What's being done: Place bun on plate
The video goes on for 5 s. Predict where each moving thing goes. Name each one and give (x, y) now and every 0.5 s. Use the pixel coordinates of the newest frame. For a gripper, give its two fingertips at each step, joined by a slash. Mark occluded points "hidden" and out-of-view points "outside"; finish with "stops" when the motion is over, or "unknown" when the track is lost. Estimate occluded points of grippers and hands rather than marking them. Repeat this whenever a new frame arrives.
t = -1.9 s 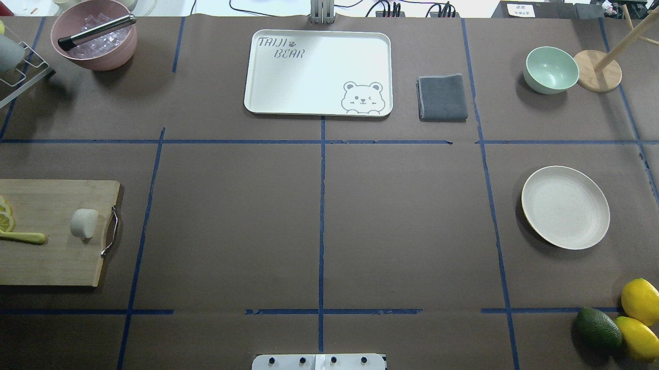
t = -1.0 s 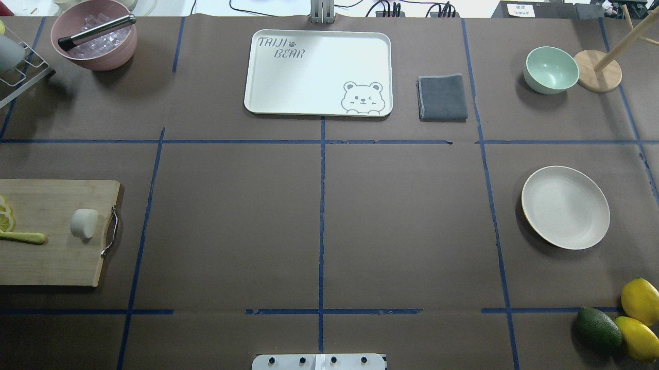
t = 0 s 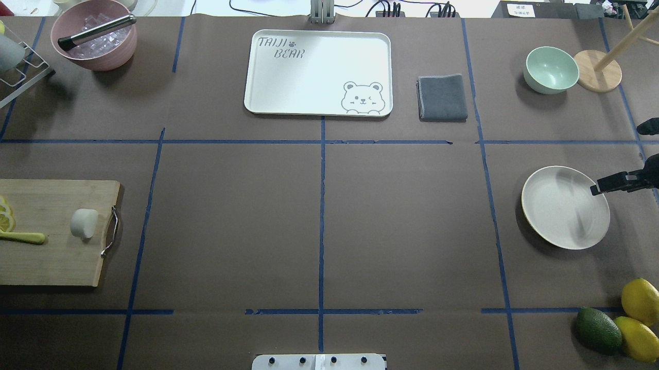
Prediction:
round white plate: (565, 208) (565, 208) (563, 208) (549, 203) (482, 166) (392, 156) (344, 173) (323, 193) stops
robot's right gripper: (595, 191)/(628, 188) (588, 200)/(616, 197) (595, 202)/(601, 202) (585, 196)/(587, 195) (527, 164)/(528, 164) (432, 159)/(434, 159) (376, 183)/(378, 183) (363, 200)/(364, 200) (360, 190)/(380, 195) (422, 142)/(459, 147) (552, 117)/(589, 112)

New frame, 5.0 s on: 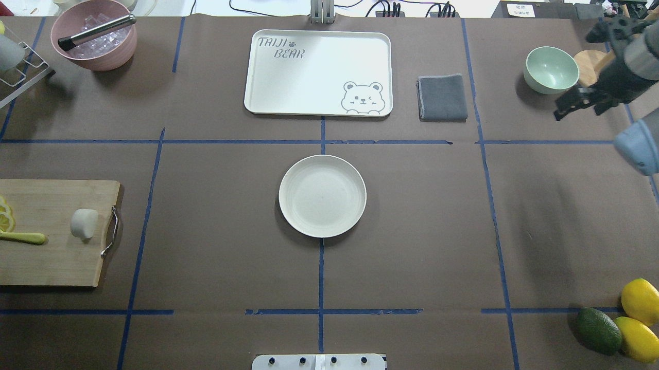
small white bun: (84, 223) (84, 223) (84, 223) (84, 223) (84, 223) (84, 223) (85, 224) (91, 221) (146, 213) (248, 204) (303, 203)
robot's left gripper: outside outside outside outside/(15, 158) (38, 192)/(76, 195) (64, 215)/(102, 218) (84, 224)/(98, 226) (96, 219)/(103, 220) (161, 192)/(168, 192) (255, 195)/(263, 194) (314, 208)/(323, 207)
robot's right gripper: (554, 117)/(592, 112) outside outside outside stops

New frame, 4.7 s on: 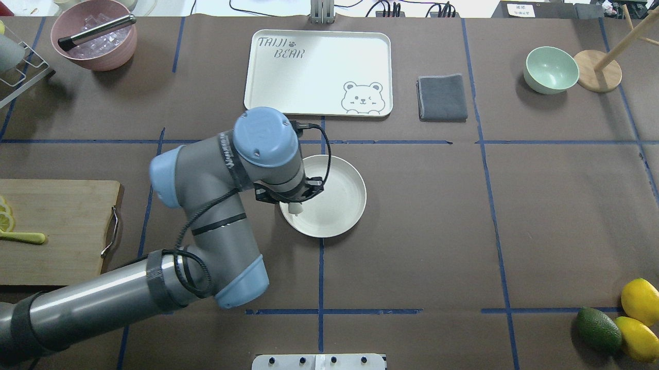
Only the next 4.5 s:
small white bun: (295, 199) (310, 207) (323, 214) stops
robot's left gripper: (288, 200)/(296, 199) (319, 212)/(331, 211) (308, 211)/(343, 207) (258, 190)/(299, 190) (119, 154)/(161, 165) outside/(1, 150) outside outside stops

